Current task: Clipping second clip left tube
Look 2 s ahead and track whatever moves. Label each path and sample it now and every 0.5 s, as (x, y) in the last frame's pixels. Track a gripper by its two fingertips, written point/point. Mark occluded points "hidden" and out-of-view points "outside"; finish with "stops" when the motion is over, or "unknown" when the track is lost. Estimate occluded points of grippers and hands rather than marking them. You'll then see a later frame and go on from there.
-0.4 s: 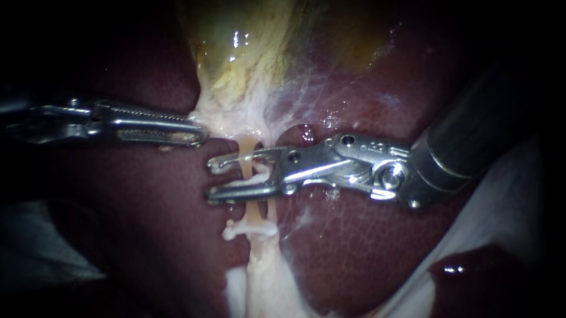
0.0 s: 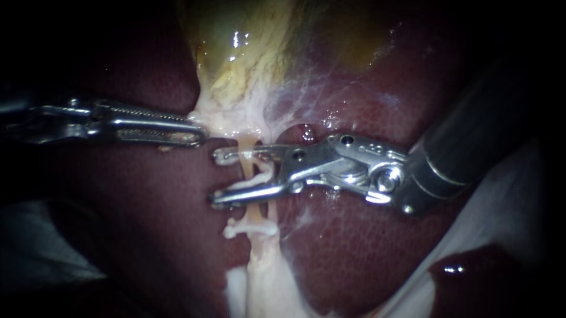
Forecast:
white surgical clip: (247, 173) (242, 198) (240, 216) (240, 225) (241, 229)
right gripper: (214, 155)/(210, 201) (210, 183)/(210, 227) (207, 201)/(208, 242) (207, 212)/(210, 253) (206, 220)/(209, 255)

